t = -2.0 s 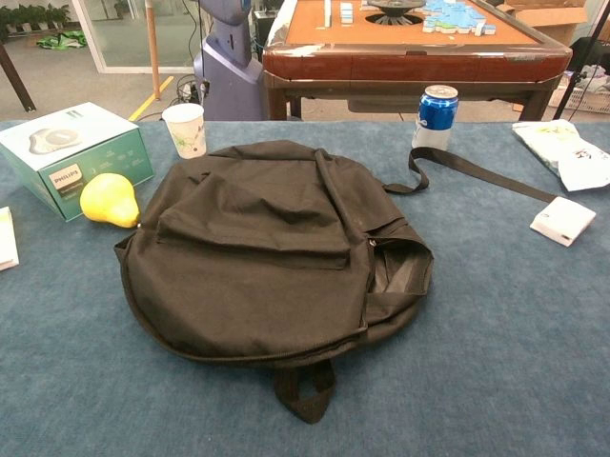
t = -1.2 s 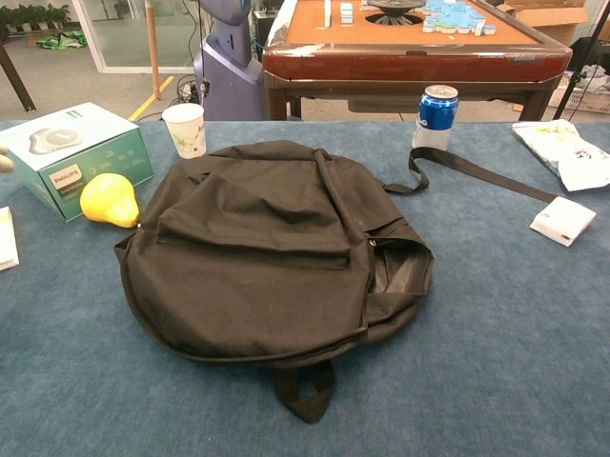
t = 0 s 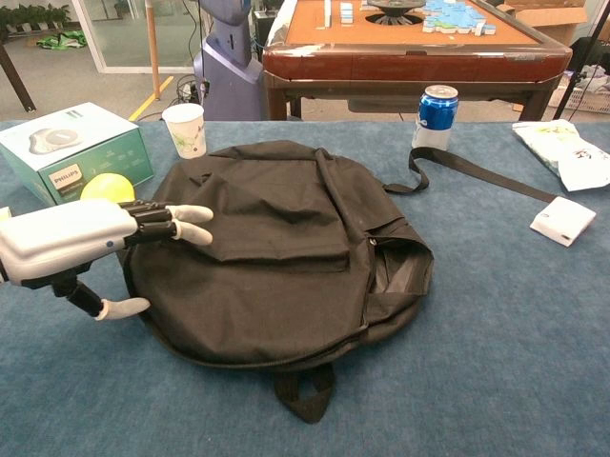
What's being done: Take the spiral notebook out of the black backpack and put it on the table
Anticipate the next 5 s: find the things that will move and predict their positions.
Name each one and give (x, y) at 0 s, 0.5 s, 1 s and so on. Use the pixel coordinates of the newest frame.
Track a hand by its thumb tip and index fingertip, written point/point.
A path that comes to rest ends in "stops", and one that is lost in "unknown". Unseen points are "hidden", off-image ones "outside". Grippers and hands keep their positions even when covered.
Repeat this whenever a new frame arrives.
black backpack: (273, 256) (274, 256) (274, 253) (272, 259) (274, 236) (274, 221) (274, 218) (272, 214) stops
left robot hand: (150, 304)/(212, 240) (164, 301)/(223, 238) (186, 265)/(220, 261) (190, 203)/(213, 196) (195, 140)/(215, 135) (193, 122)/(214, 119) (195, 120)/(216, 116) (189, 118)/(210, 115) (182, 122)/(203, 118) (182, 126)/(203, 121) (178, 130)/(199, 125)
right robot hand: outside outside outside outside outside (475, 311)/(369, 210) (403, 305)/(317, 218) (345, 309)/(275, 236) (335, 299)/(275, 230) (331, 299)/(275, 232) (327, 300)/(270, 235)

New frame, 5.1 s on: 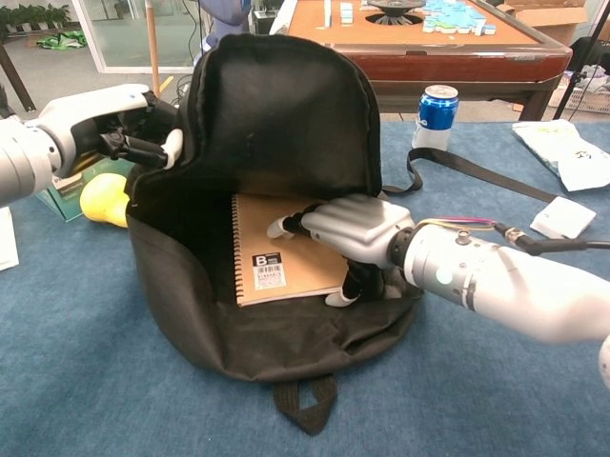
black backpack: (267, 216) (257, 213) (253, 212) (253, 212) (253, 210) (254, 207) (257, 206) (255, 227) (254, 258) stops
brown spiral notebook: (291, 248) (283, 243) (277, 239) (273, 226) (270, 216) (271, 205) (294, 190) (373, 170) (529, 144) (496, 212) (440, 264)
left robot hand: (177, 130)/(198, 126) (173, 131)/(194, 128) (173, 133)/(193, 129) (173, 134)/(194, 130) (172, 132)/(193, 129) (170, 126)/(191, 123) (166, 124)/(187, 121) (165, 142)/(188, 131) (172, 173)/(202, 126) (150, 166)/(178, 115) (137, 168)/(165, 117)
right robot hand: (326, 301)/(269, 235) (315, 297)/(262, 239) (306, 292)/(261, 242) (296, 265)/(263, 240) (290, 242)/(274, 236) (288, 215)/(274, 212) (304, 161)/(286, 160) (397, 61)/(364, 70) (559, 0)/(519, 6) (516, 59)/(478, 81) (459, 134)/(435, 144)

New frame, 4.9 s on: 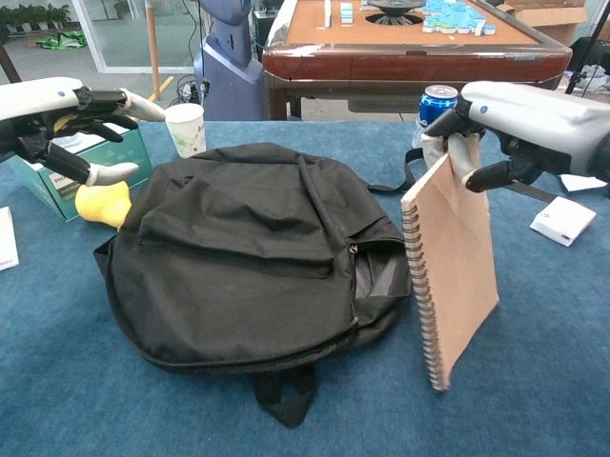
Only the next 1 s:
brown spiral notebook: (452, 259) (392, 286) (392, 286)
left robot hand: (138, 168)/(166, 117) (132, 168)/(159, 117) (65, 165)/(87, 112)
right robot hand: (455, 137)/(435, 166) (478, 120)/(438, 57) outside

